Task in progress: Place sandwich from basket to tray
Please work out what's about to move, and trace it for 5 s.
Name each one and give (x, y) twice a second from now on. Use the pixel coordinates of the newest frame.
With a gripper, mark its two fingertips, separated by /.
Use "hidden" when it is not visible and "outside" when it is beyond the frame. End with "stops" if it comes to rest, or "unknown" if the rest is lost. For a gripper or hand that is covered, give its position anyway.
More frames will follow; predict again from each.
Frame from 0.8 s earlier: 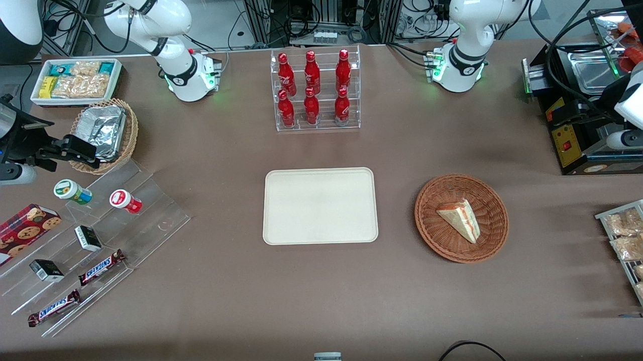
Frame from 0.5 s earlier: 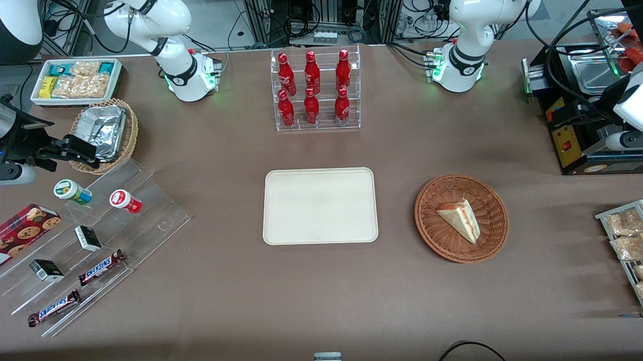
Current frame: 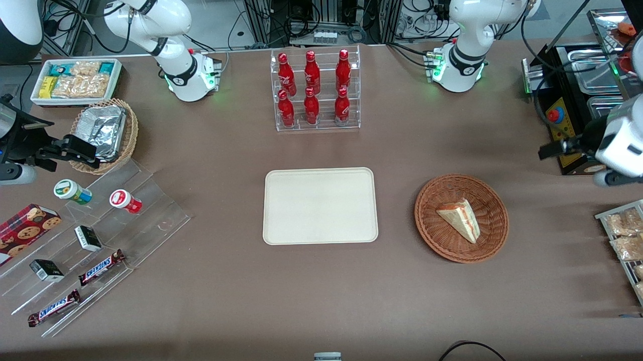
triangular sandwich: (461, 220) (461, 220) (461, 220) (461, 220) (461, 220) (461, 220) (462, 217) (461, 207) (416, 198) (371, 195) (343, 196)
gripper: (542, 155)/(579, 147) (512, 193)/(537, 173) (478, 216)/(494, 193) (465, 221)/(479, 198) (461, 222)/(475, 200) (458, 220)/(470, 201) (460, 214)/(463, 209) (462, 198)/(466, 194) (413, 181)/(418, 178) (363, 178)/(368, 176) (339, 183)/(344, 182)

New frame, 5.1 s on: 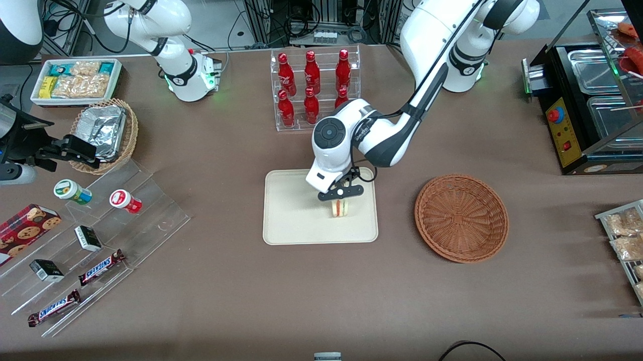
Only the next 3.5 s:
gripper: (337, 185)/(342, 184) (332, 188)/(336, 187) (329, 191)/(338, 190) (333, 192)/(362, 185) (402, 181)/(436, 168) (487, 159)/(526, 153) (539, 140)/(579, 138) (552, 133)/(593, 130)

